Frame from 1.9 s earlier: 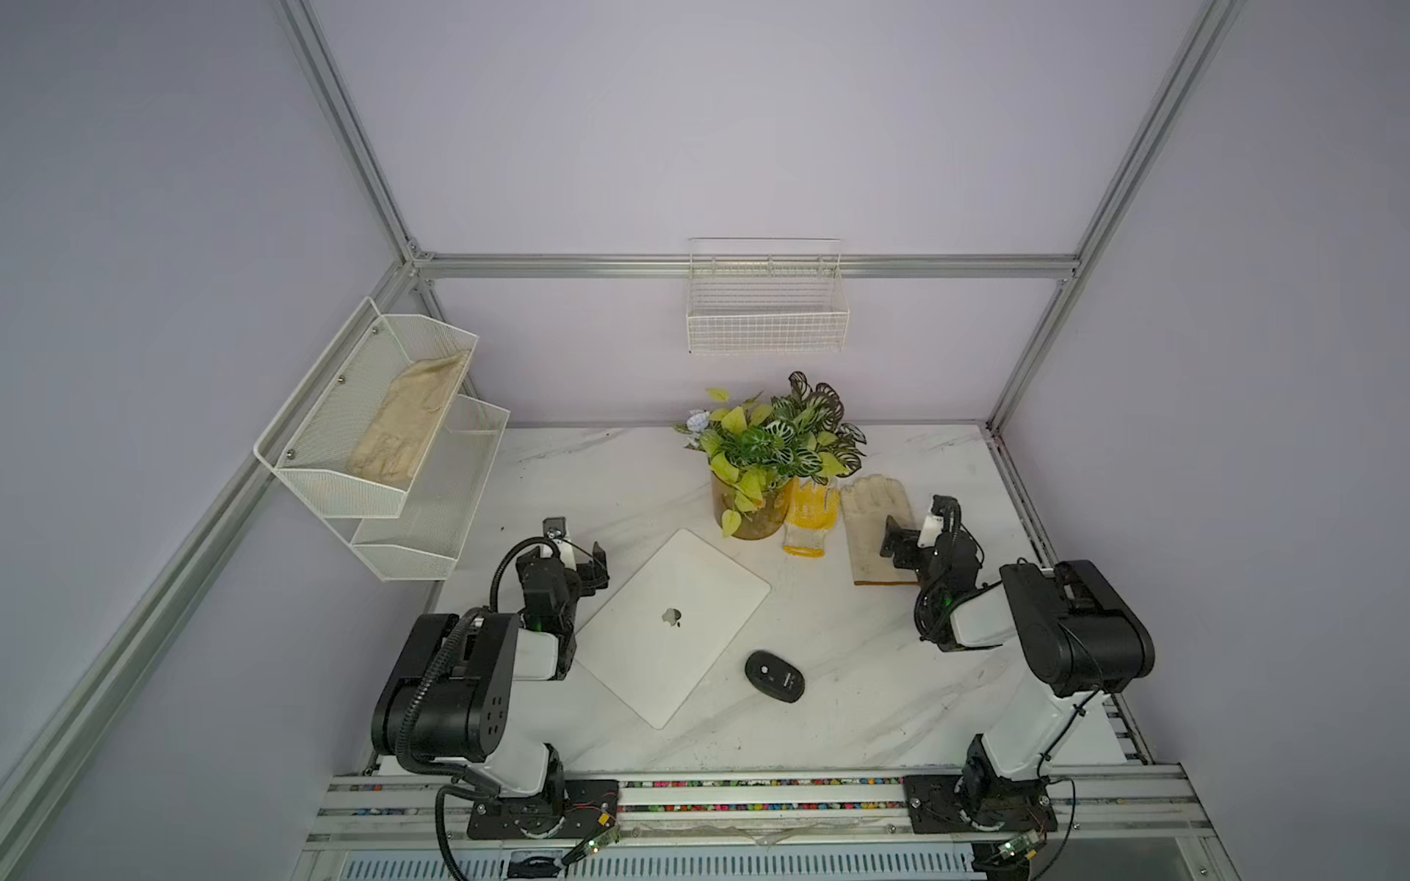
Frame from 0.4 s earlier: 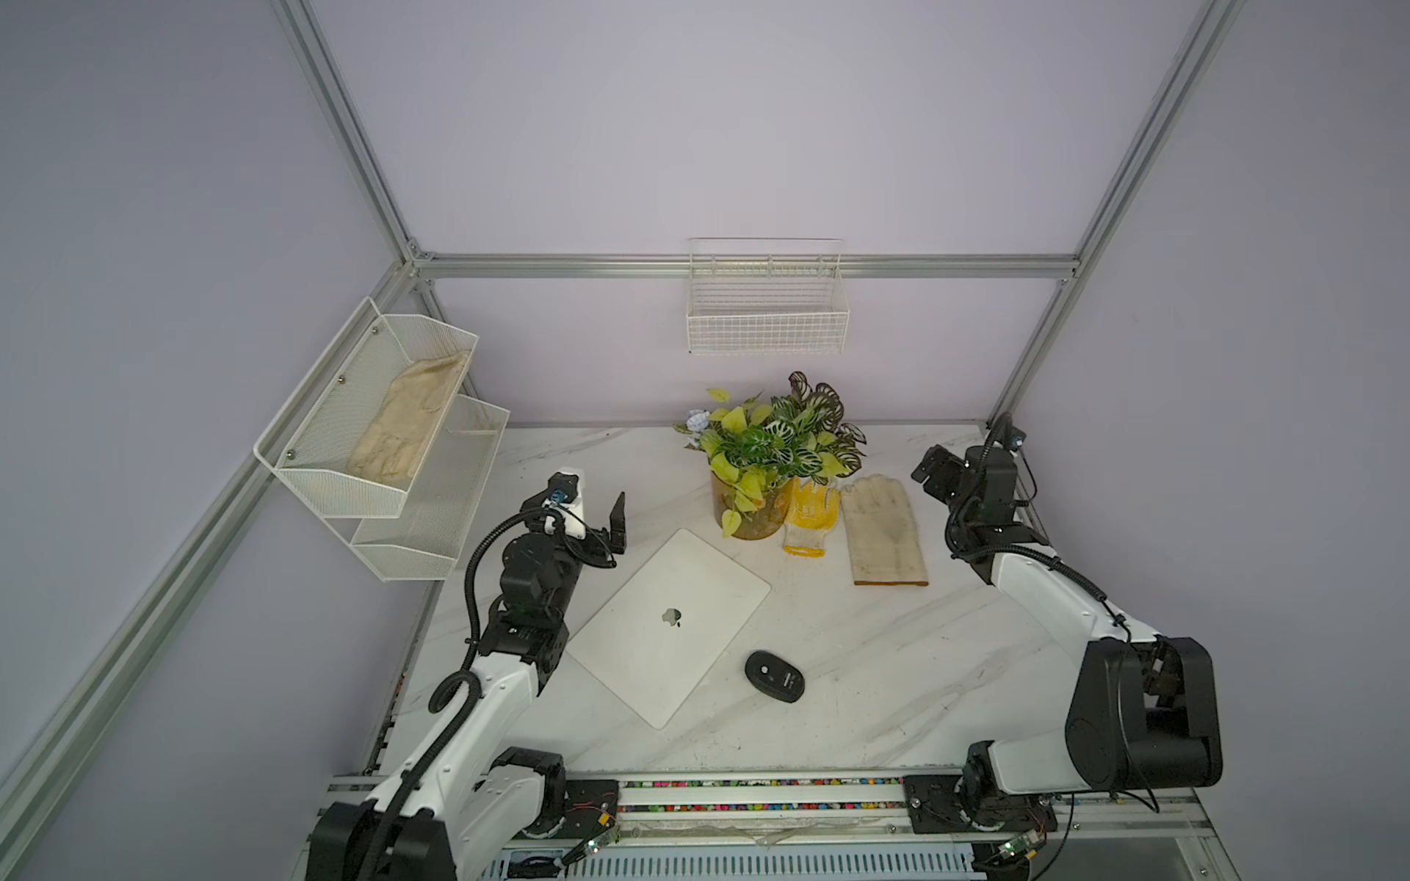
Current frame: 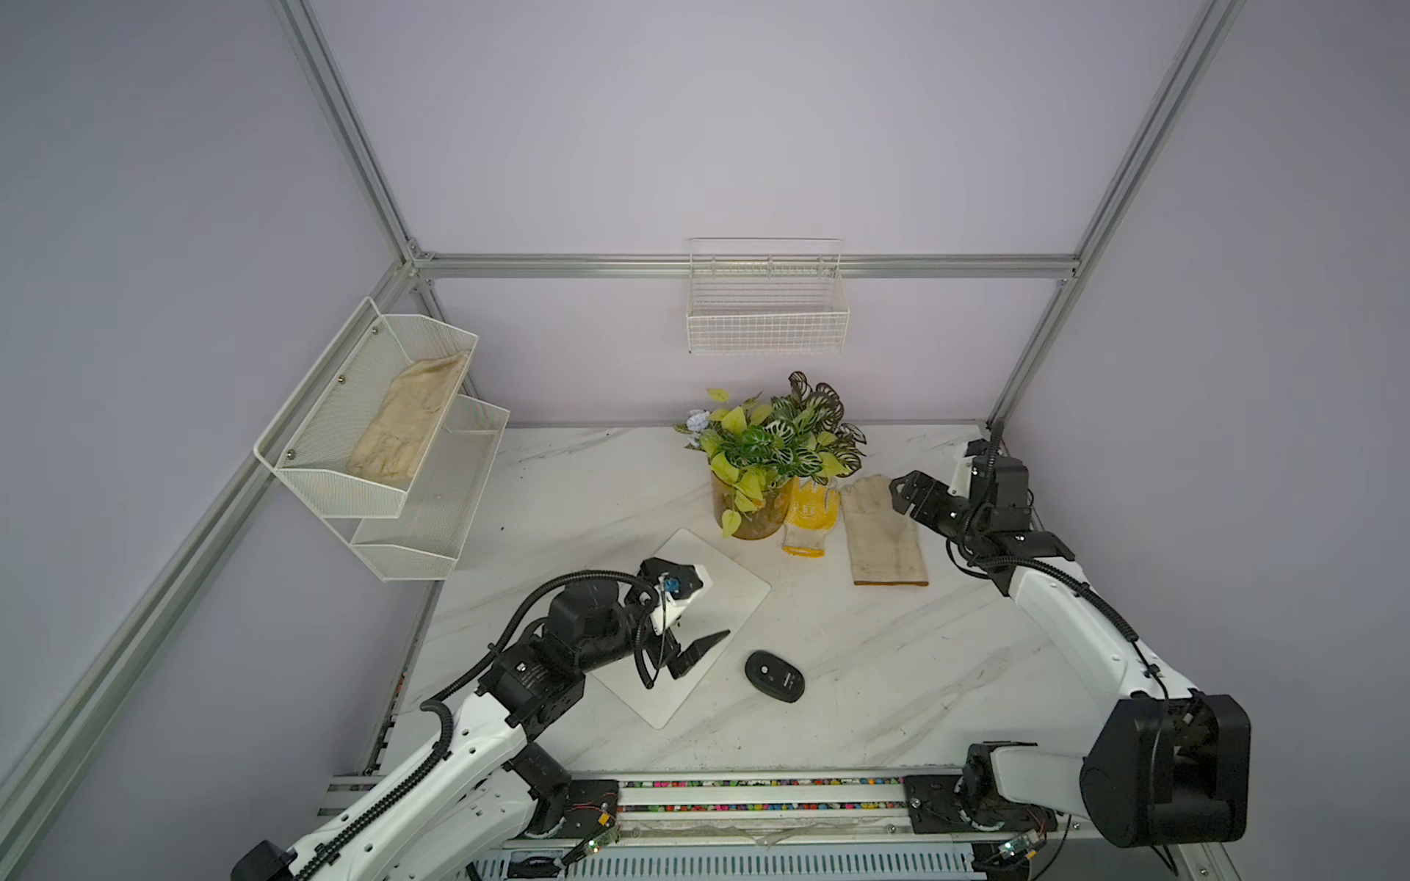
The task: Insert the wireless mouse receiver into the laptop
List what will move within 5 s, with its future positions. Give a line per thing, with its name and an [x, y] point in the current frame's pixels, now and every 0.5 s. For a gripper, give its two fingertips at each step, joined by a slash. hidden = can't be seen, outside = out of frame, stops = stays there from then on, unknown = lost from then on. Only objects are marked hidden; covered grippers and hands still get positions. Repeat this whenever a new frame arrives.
black wireless mouse: [773, 676] [773, 676] [773, 676] [779, 668] [783, 658] [774, 629] [769, 596] [771, 583] [775, 575] [779, 565] [784, 558]
robot's left gripper: [696, 571]/[727, 632] [758, 639]/[759, 706] [773, 637]/[772, 695] [769, 642]/[768, 685] [777, 644]/[777, 676] [770, 619]/[774, 651] [759, 557]/[772, 591] [759, 556]/[772, 590] [759, 544]/[776, 577] [766, 541]/[788, 569] [774, 544]/[799, 571]
robot's right gripper: [892, 483]/[932, 505] [880, 496]/[916, 519] [874, 512]/[909, 536] [872, 514]/[906, 539] [871, 515]/[905, 540] [870, 514]/[901, 540] [794, 538]/[814, 557] [764, 558]/[778, 570] [767, 555]/[782, 567] [773, 544]/[784, 553] [778, 538]/[784, 544]

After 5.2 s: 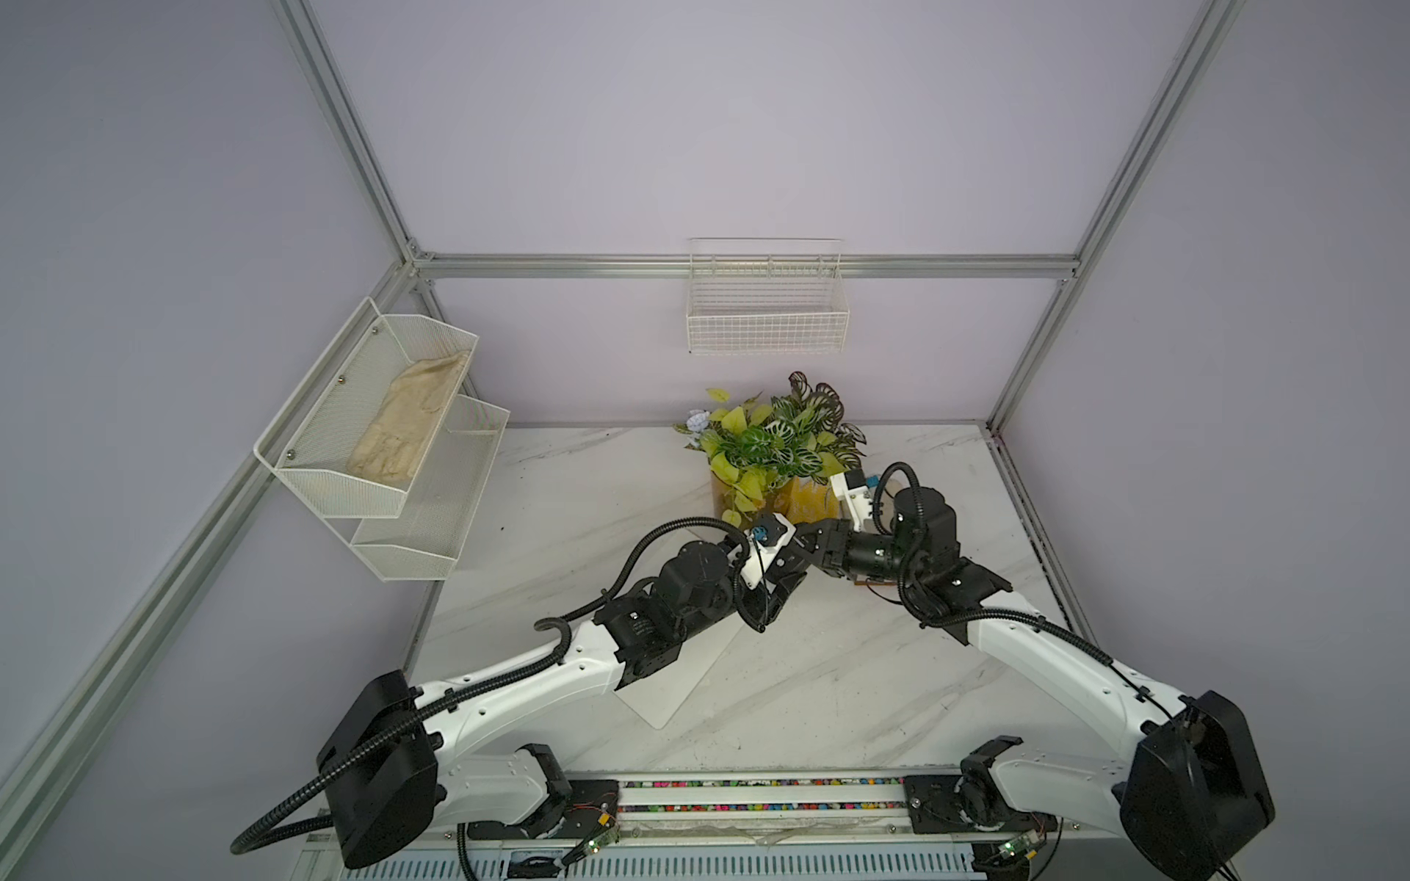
black wireless mouse: [786, 557] [786, 542] [782, 551] [782, 553] [780, 552] [777, 547] [763, 531] [762, 524] [769, 525] [776, 529] [780, 529]
robot's left gripper: [773, 540]/[804, 574] [749, 539]/[787, 588] [764, 567]/[781, 593] [775, 566]/[785, 581] [780, 564]/[787, 575] [782, 563]/[786, 568] [779, 536]/[785, 540] [764, 527]/[772, 529] [775, 535]/[783, 536] [779, 536]/[787, 538] [787, 541]/[794, 543]
robot's right gripper: [780, 538]/[786, 543] [778, 525]/[785, 527] [771, 537]/[775, 537] [769, 541]/[773, 541] [764, 544]/[768, 544] [760, 538]/[769, 538] [791, 502]/[806, 504] [801, 532]/[812, 547] [798, 507]/[806, 525] [787, 492]/[796, 509] [775, 512]/[778, 520]

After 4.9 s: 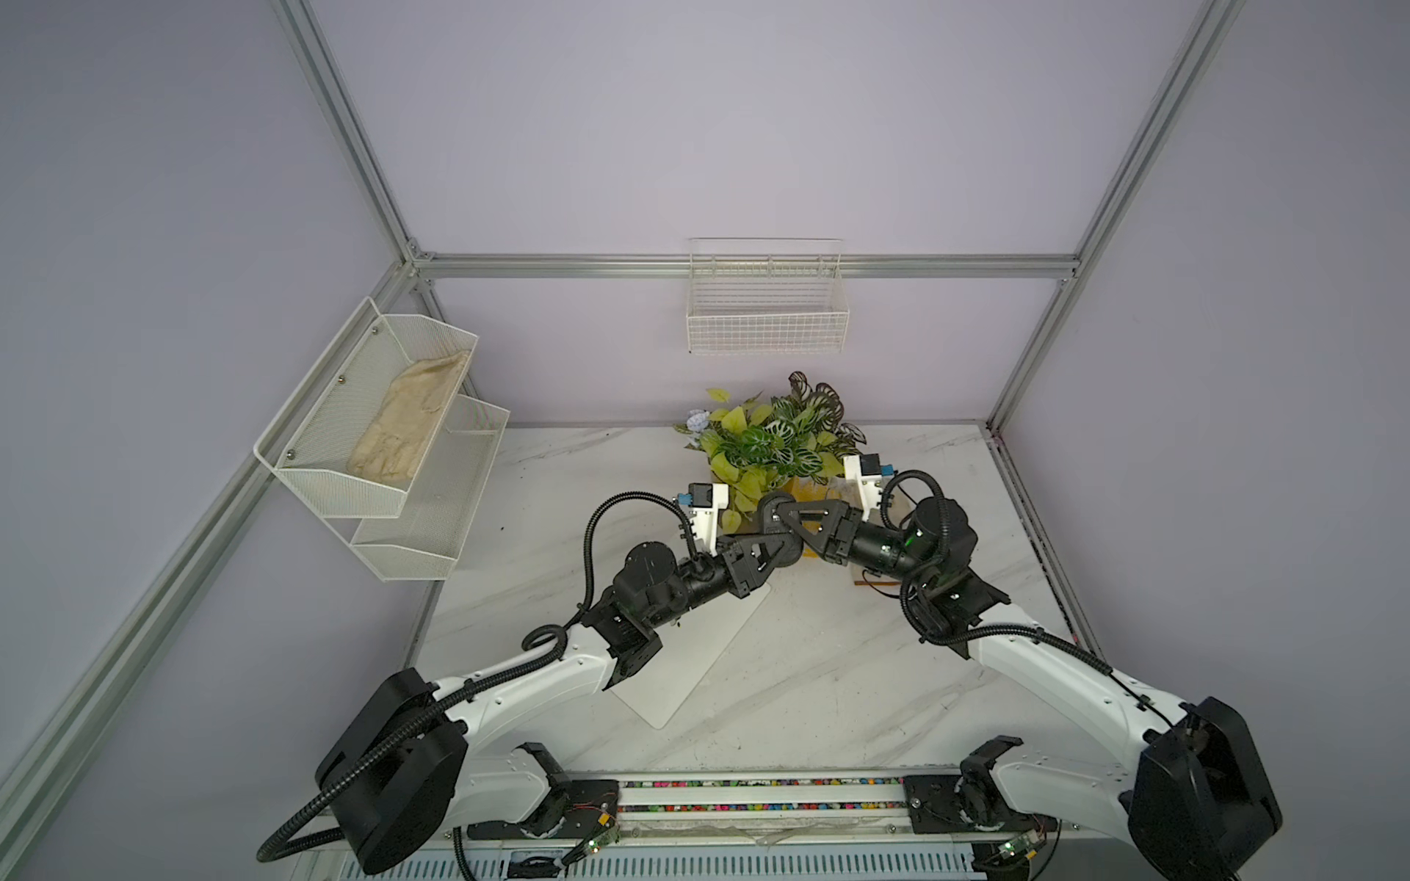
black wireless mouse: [778, 529] [781, 530] [778, 527] [775, 524] [779, 523] [788, 521] [786, 545] [784, 559] [783, 562] [782, 564] [779, 547]
black mouse battery cover: [780, 548] [784, 550] [782, 547] [780, 544] [784, 543] [796, 540] [797, 563] [796, 577] [794, 579] [793, 581] [795, 559]
robot's left gripper: [784, 537]/[791, 539] [787, 539]/[794, 540] [785, 532]/[792, 533] [784, 532]/[795, 533] [781, 529]/[798, 533] [759, 540]/[783, 554] [768, 568]/[781, 587] [779, 562]/[787, 575] [782, 562]/[785, 567] [779, 564]/[784, 568] [767, 546]/[773, 545]
robot's right gripper: [779, 510]/[784, 520] [775, 512]/[776, 517] [779, 517]/[779, 521] [781, 512]/[781, 514] [780, 514]/[781, 516] [792, 504]/[794, 505] [786, 534]/[790, 534] [782, 544]/[784, 544] [780, 545]/[782, 544] [784, 524]/[794, 526] [814, 528]/[831, 536]

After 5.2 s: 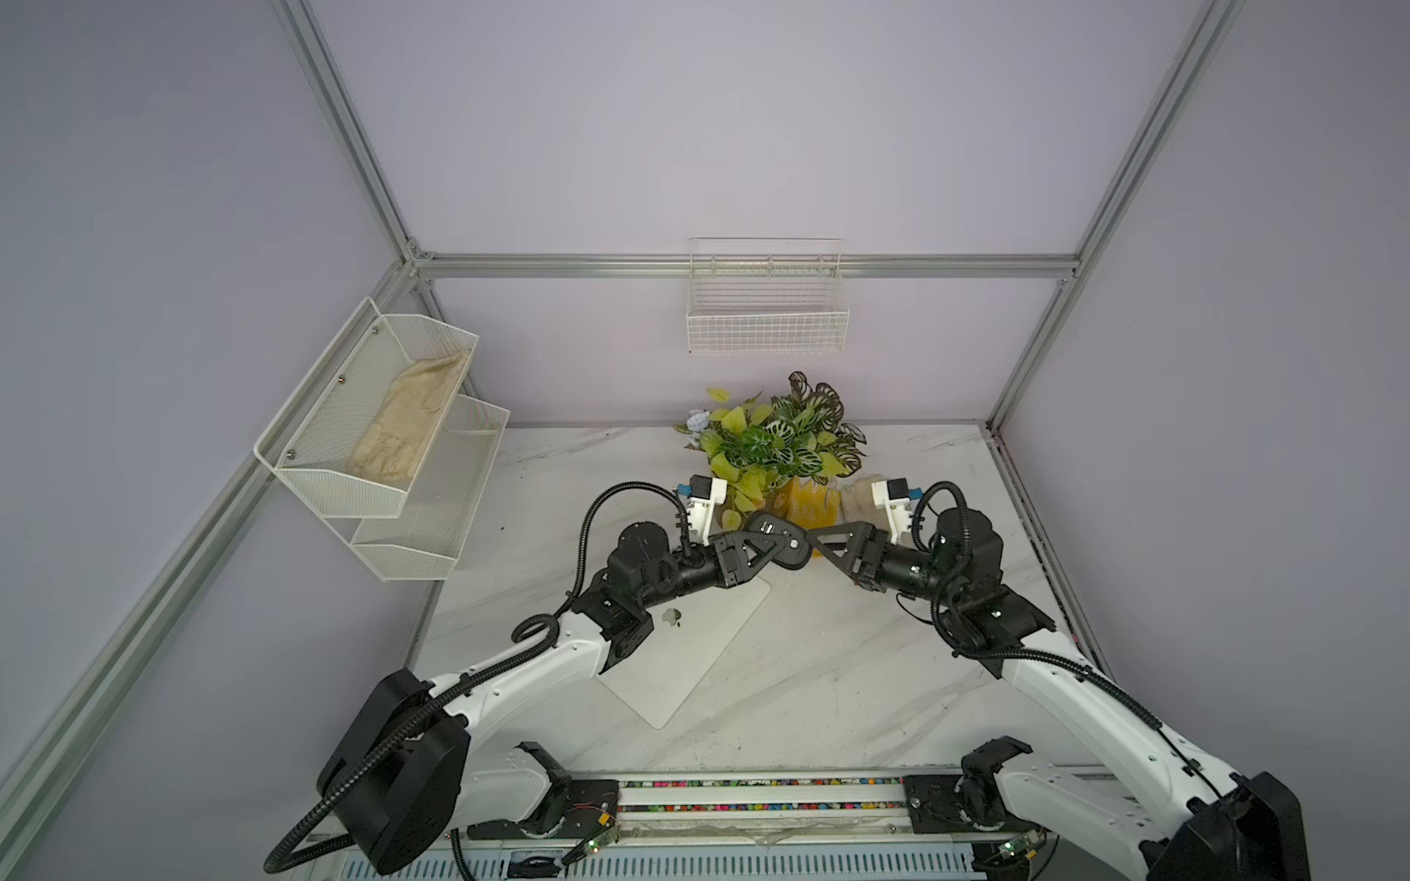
robot's right gripper: [808, 536]/[821, 550] [805, 523]/[809, 536] [786, 531]/[788, 540] [786, 528]/[788, 534] [784, 533]/[787, 537] [779, 540]/[782, 542] [780, 543]/[783, 545] [786, 537]/[792, 541] [795, 534]/[798, 536] stops

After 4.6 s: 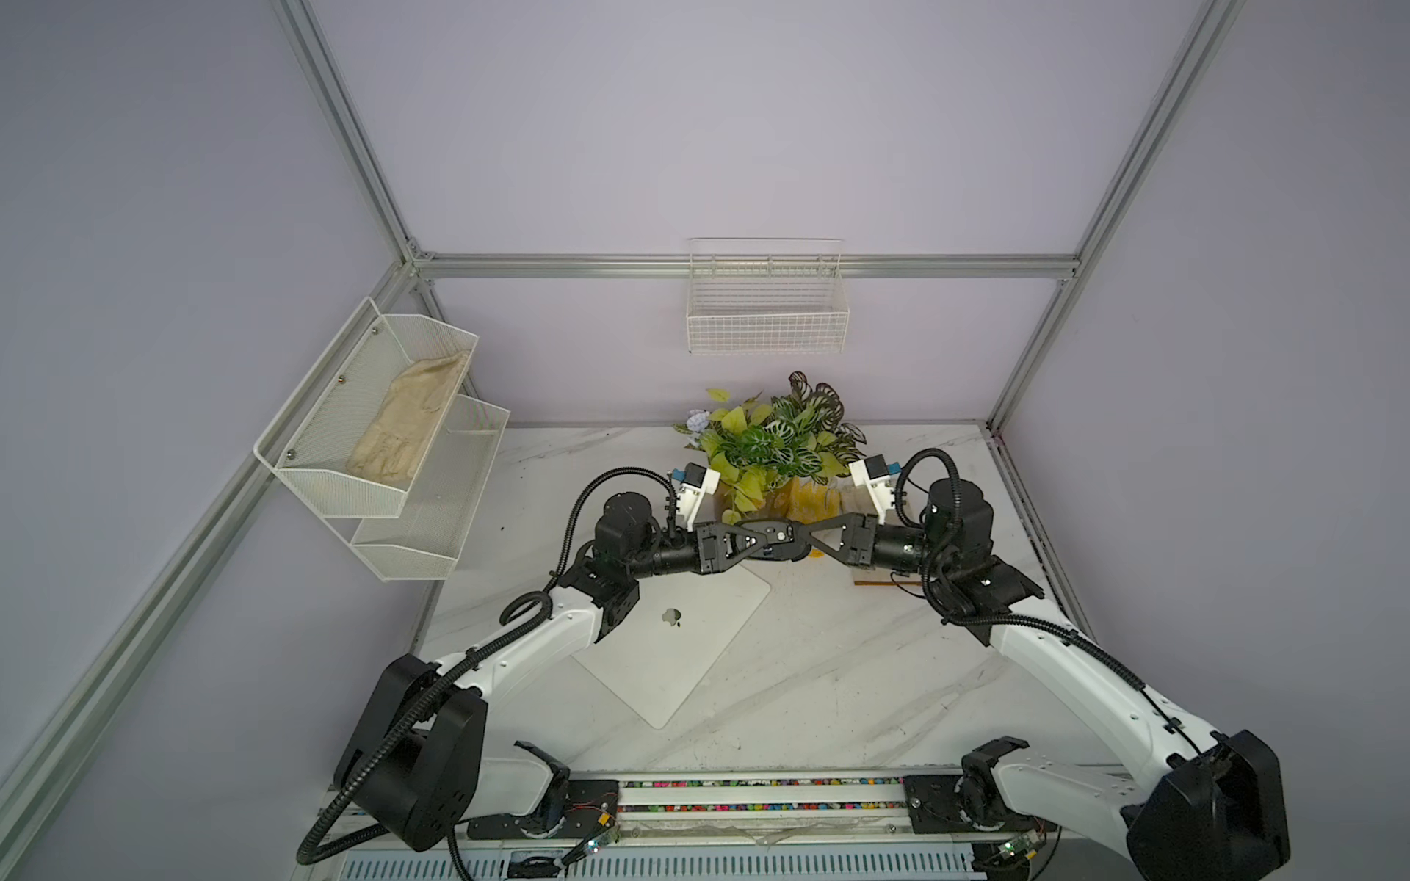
black wireless mouse: [771, 540] [762, 542] [753, 560] [762, 624] [768, 651] [769, 654] [771, 659] stops
black mouse battery cover: [795, 540] [804, 540] [839, 530] [878, 574] [884, 616] [885, 629] [886, 630] hidden hidden hidden hidden
small USB receiver: hidden [778, 533] [768, 551] [777, 618] [783, 648] [784, 652] [786, 655] stops
robot's left gripper: [760, 540]/[764, 540] [758, 541]/[763, 541] [752, 552]/[758, 552] [758, 626]/[764, 628] [762, 653]/[770, 655] [764, 654]/[771, 656] [765, 659]/[773, 661] stops
robot's right gripper: [800, 532]/[802, 533] [804, 530]/[805, 531] [835, 509]/[837, 511] [875, 563]/[882, 565] [868, 605]/[875, 606] [870, 609]/[886, 611] [816, 571]/[854, 587] [803, 617]/[829, 645] [786, 627]/[809, 652] stops

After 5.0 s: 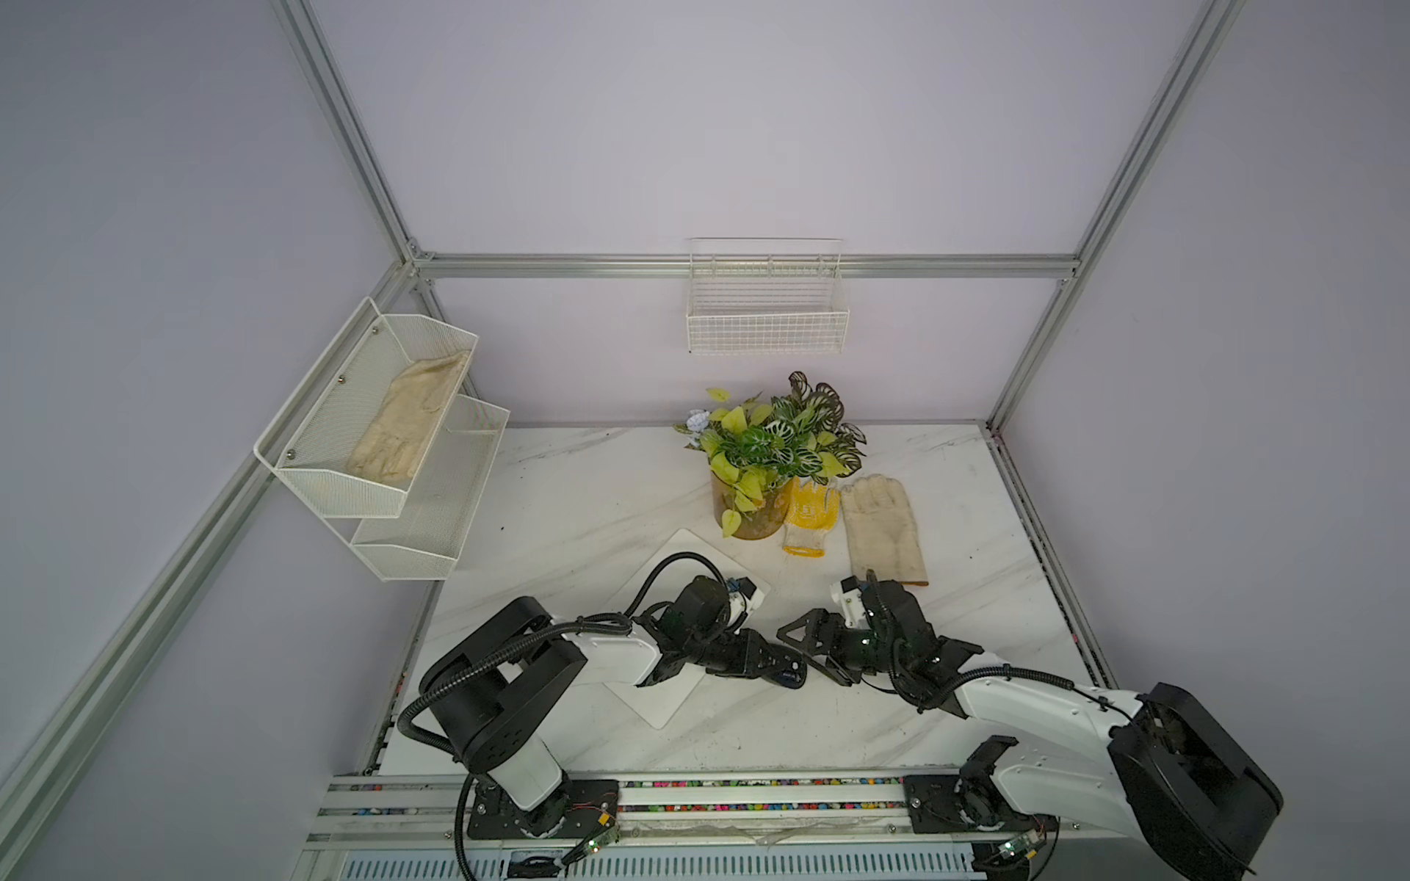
small USB receiver: [793, 661] [793, 661] [793, 661] [793, 661] [794, 660] [795, 659] [795, 659] [798, 660] [804, 662] [826, 680] [839, 692]
robot's right gripper: [779, 635]/[802, 658] [783, 635]/[808, 658] [782, 647]/[807, 670] [781, 648]/[808, 669] [779, 644]/[807, 663] [779, 644]/[806, 662] [780, 644]/[805, 663] [786, 648]/[807, 664] [790, 651]/[809, 665] [800, 631]/[807, 637] [814, 598]/[830, 608]

